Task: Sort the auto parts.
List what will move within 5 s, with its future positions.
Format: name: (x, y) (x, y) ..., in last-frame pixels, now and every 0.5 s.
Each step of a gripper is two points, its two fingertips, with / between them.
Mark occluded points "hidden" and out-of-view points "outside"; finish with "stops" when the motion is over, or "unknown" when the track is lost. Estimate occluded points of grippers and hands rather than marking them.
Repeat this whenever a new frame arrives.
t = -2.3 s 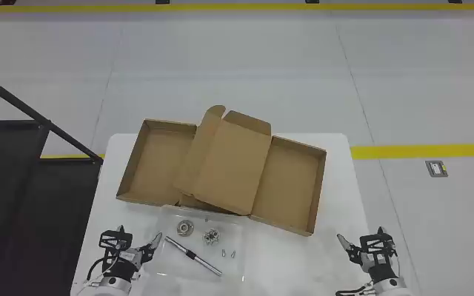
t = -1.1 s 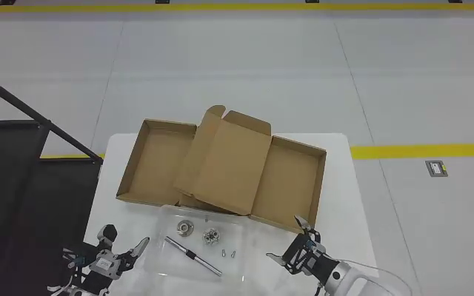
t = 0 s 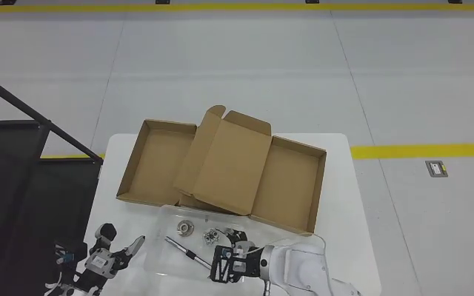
round perforated metal hub: (211, 236) (211, 236) (211, 236) (211, 236) (208, 235) (207, 227) (233, 204) (258, 182) (280, 164) (282, 166) (283, 166)
robot's right gripper: (209, 280)/(220, 224) (208, 281)/(218, 225) (205, 274)/(208, 224) (205, 263)/(210, 217) (206, 244)/(208, 226) (195, 245)/(198, 223) (212, 228)/(219, 207) (269, 162)/(283, 155) (272, 164)/(285, 158) (268, 168)/(299, 157) (238, 193)/(269, 161)

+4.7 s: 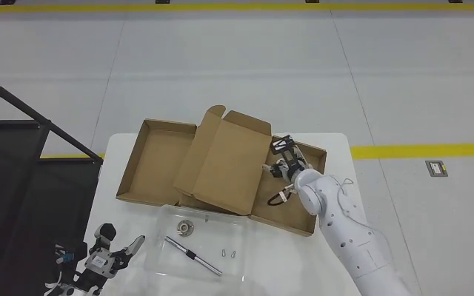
small silver bolt: (224, 253) (224, 253) hidden hidden hidden hidden hidden hidden (247, 205) hidden hidden
robot's right gripper: (261, 167)/(296, 151) (215, 230)/(237, 184) (210, 245)/(229, 195) (207, 268)/(216, 227) (215, 267)/(218, 245) (219, 262)/(221, 247) (221, 259)/(223, 245) (217, 248)/(217, 248) (218, 228)/(219, 227) (267, 186)/(268, 185) (277, 186)/(278, 185)

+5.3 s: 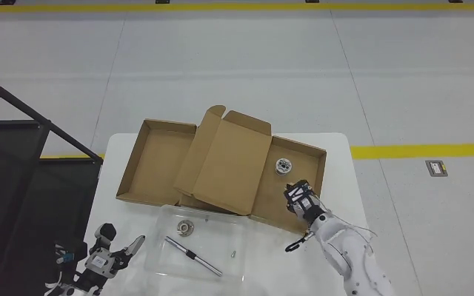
small silver bolt: (233, 254) (233, 254) (233, 254) (233, 254) (233, 254) hidden hidden hidden hidden hidden (229, 225)
robot's right gripper: (285, 186)/(285, 186) (289, 190)/(293, 188) (276, 190)/(289, 179) (227, 250)/(232, 213) (226, 276)/(223, 224) (224, 272)/(220, 229) (227, 262)/(225, 244) (232, 264)/(230, 247) (232, 255)/(232, 254) (211, 235)/(211, 234) (234, 224)/(234, 223)

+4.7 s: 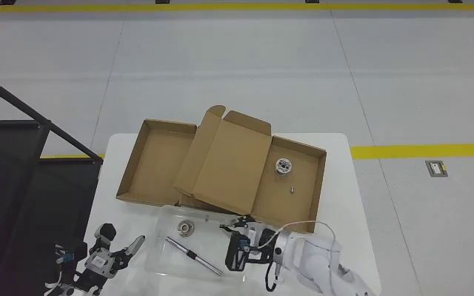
small silver bolt: (221, 226) (236, 224) (279, 204) hidden hidden hidden (282, 189) stops
robot's left gripper: (107, 224)/(145, 239) (107, 224)/(145, 239) (107, 224)/(145, 239) (107, 224)/(145, 239) (107, 224)/(145, 239) (107, 224)/(145, 239) (107, 224)/(145, 239) (112, 219)/(155, 239) (152, 217)/(186, 253) (156, 217)/(192, 253) (164, 225)/(196, 257)
robot's right gripper: (220, 224)/(220, 223) (233, 224)/(234, 223) (284, 206)/(284, 205) (276, 182)/(277, 182) (291, 186)/(292, 186) (290, 187)/(291, 187) (285, 189)/(296, 181) (279, 181)/(299, 168) (272, 245)/(305, 193) (267, 263)/(290, 204) (267, 263)/(290, 204)

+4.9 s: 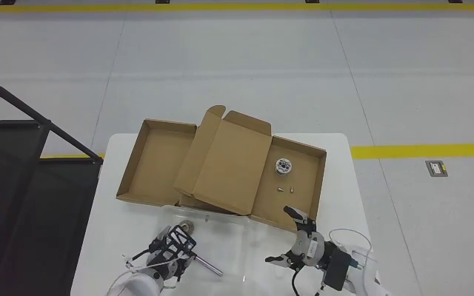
round metal flange: (186, 228) (186, 228) hidden hidden hidden (187, 231) (186, 238) (184, 235) (186, 223) (176, 218) (167, 213)
robot's left gripper: (163, 226)/(195, 259) (172, 220)/(198, 245) (175, 219)/(198, 237) (179, 218)/(195, 231) (182, 220)/(191, 227) (184, 223)/(191, 228) (184, 231)/(191, 238) (183, 228)/(190, 234) (183, 215)/(190, 221) (177, 210)/(179, 216) (165, 201)/(165, 206)

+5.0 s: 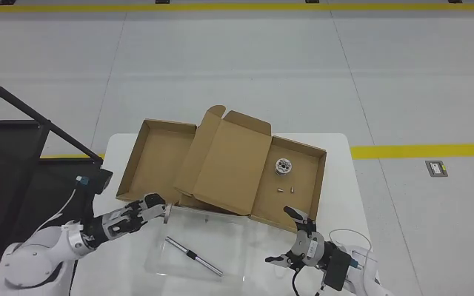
round metal flange: (167, 213) (159, 189) (156, 179) (148, 168) (156, 166) stops
robot's left gripper: (165, 201)/(165, 206) (151, 175)/(158, 176) (150, 173)/(157, 173) (142, 163)/(150, 162) (150, 161)/(158, 159) (139, 156)/(171, 150) (144, 159)/(184, 169) (170, 197)/(196, 244) (185, 216)/(196, 270) (189, 216)/(188, 266) (198, 233)/(192, 259)

